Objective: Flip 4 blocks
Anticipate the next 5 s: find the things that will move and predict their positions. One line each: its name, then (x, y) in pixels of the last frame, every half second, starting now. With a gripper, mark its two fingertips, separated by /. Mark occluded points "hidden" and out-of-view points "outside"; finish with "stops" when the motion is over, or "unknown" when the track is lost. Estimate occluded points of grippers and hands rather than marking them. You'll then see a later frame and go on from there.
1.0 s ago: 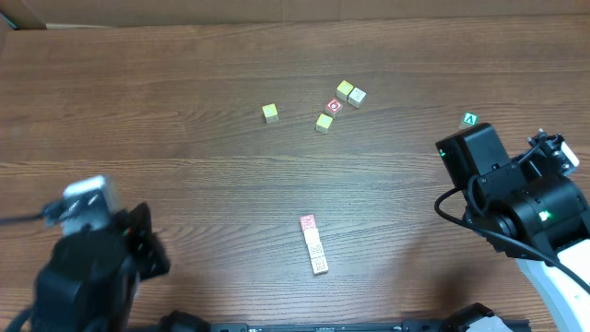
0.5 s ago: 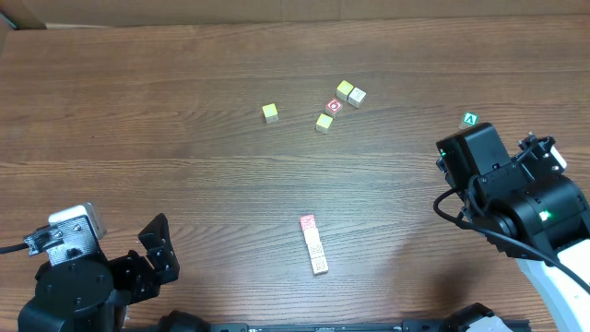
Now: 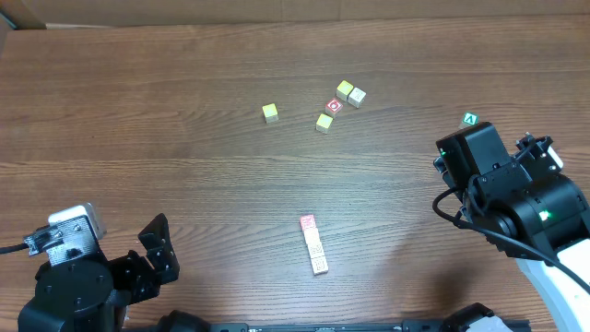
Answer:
robot's left gripper: (96, 241)/(161, 220) (96, 241)/(161, 220) (84, 225)/(153, 207) (91, 185)/(173, 194) (145, 183)/(215, 198) (147, 179)/(209, 185) (155, 184)/(210, 189) (163, 193)/(214, 197) stops

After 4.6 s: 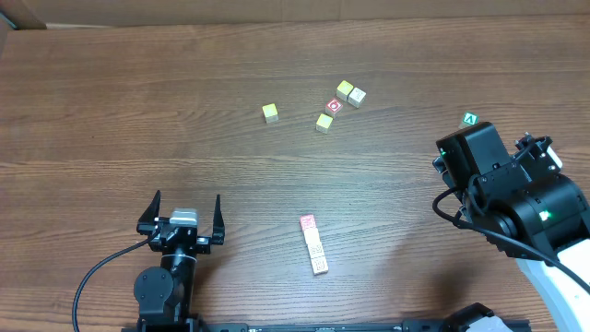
robot's right gripper: (460, 159)/(497, 205) (474, 160)/(514, 206) (485, 101)/(547, 120) (454, 168)/(511, 166) (426, 186)/(475, 179) (421, 190)/(469, 184) stops

